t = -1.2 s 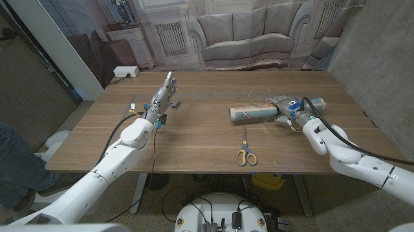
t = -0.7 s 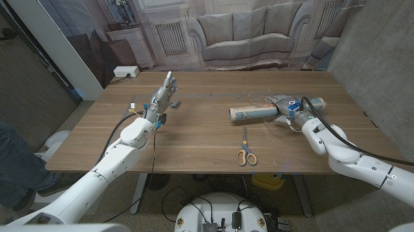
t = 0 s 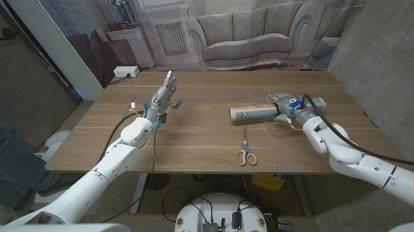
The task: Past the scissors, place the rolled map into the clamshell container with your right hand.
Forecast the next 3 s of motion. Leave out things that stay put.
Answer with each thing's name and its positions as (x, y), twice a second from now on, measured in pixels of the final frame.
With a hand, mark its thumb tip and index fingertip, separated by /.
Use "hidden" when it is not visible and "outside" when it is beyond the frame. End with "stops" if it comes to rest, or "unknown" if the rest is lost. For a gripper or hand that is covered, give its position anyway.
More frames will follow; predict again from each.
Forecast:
right robot hand: (274, 119)/(267, 96) (273, 118)/(267, 94) (272, 116)/(268, 91) (272, 115)/(268, 88) (270, 110)/(268, 84) (270, 106)/(269, 81) (270, 102)/(270, 76)

